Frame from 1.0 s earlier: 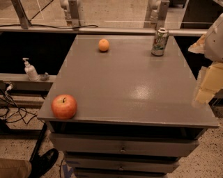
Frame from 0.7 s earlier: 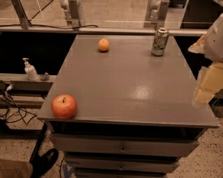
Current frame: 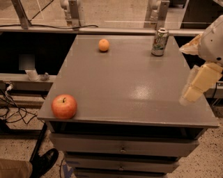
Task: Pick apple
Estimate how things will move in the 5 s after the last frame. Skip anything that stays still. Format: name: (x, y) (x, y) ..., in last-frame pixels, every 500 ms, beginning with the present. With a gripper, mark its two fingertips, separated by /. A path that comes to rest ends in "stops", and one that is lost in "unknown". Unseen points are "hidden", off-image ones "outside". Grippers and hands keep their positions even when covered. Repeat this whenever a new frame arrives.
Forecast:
robot gripper: (180, 49)/(183, 103) (160, 53)/(161, 106) (147, 52)/(147, 106) (135, 53)/(136, 108) (123, 57)/(129, 116) (103, 80)/(109, 132) (89, 90)/(91, 139) (82, 87)/(80, 135) (77, 83)/(72, 132) (71, 86)/(64, 133) (65, 88)/(58, 128)

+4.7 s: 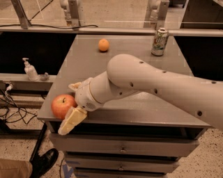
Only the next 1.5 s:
red apple: (64, 107) (63, 104) (65, 99) (70, 93)
robot gripper: (69, 86)/(61, 133) (64, 90)/(57, 125) (64, 87)/(58, 118) (68, 81)/(62, 110)

